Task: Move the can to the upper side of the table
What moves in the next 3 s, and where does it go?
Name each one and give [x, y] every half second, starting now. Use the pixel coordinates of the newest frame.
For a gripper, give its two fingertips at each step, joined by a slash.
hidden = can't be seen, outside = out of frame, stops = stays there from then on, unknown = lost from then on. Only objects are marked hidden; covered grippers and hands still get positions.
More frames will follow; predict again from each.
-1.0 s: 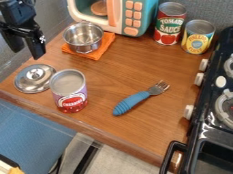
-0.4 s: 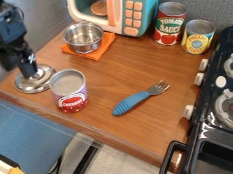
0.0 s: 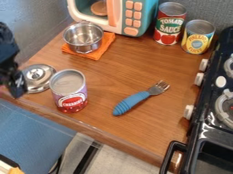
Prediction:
purple and red cherries can: [69, 91] [69, 91] [69, 91] [86, 82] [104, 73] [125, 60] [147, 47]
black robot gripper: [0, 87]/[19, 97] [16, 93]/[34, 106] [32, 100]/[49, 116] [56, 91]/[74, 106] [80, 82]/[98, 96] [103, 68]/[122, 80] [126, 54]/[146, 65]

